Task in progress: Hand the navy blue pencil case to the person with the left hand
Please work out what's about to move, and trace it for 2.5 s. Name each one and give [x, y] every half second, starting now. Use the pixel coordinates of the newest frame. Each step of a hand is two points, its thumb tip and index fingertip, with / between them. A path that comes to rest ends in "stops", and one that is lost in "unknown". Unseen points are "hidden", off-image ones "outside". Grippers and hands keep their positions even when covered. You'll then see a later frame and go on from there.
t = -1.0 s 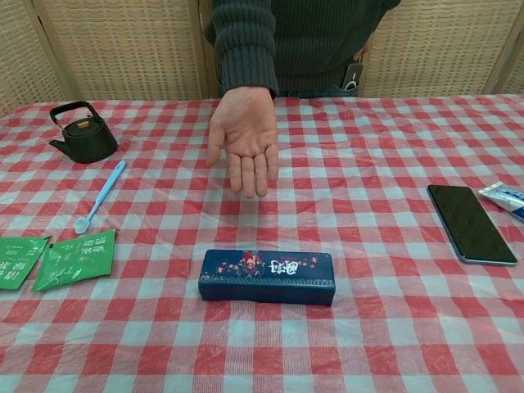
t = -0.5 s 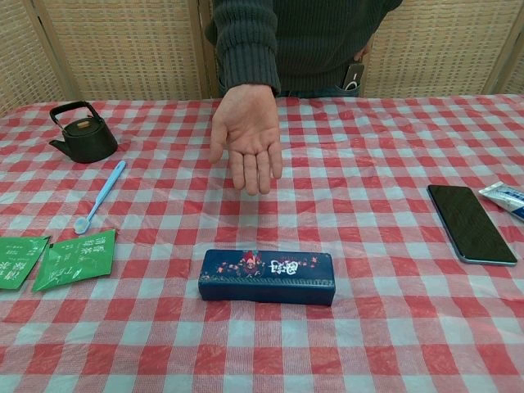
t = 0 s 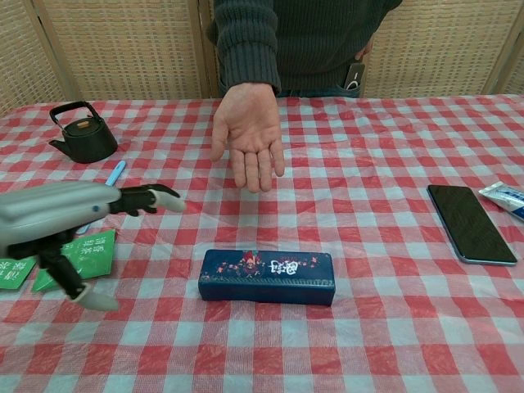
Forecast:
navy blue pencil case: [267, 277] [267, 277] [266, 275] [263, 217] [236, 124] [239, 134]
left robot hand: [117, 307]/[184, 207] [210, 299]/[261, 218] [242, 303]/[261, 248] [237, 251]/[257, 188] [214, 156]/[227, 92] [215, 152]/[238, 86]
human hand on the right: [215, 160]/[241, 186] [214, 160]/[238, 187] [215, 160]/[241, 187] [215, 159]/[241, 185] [207, 153]/[229, 180] [201, 138]/[216, 166]

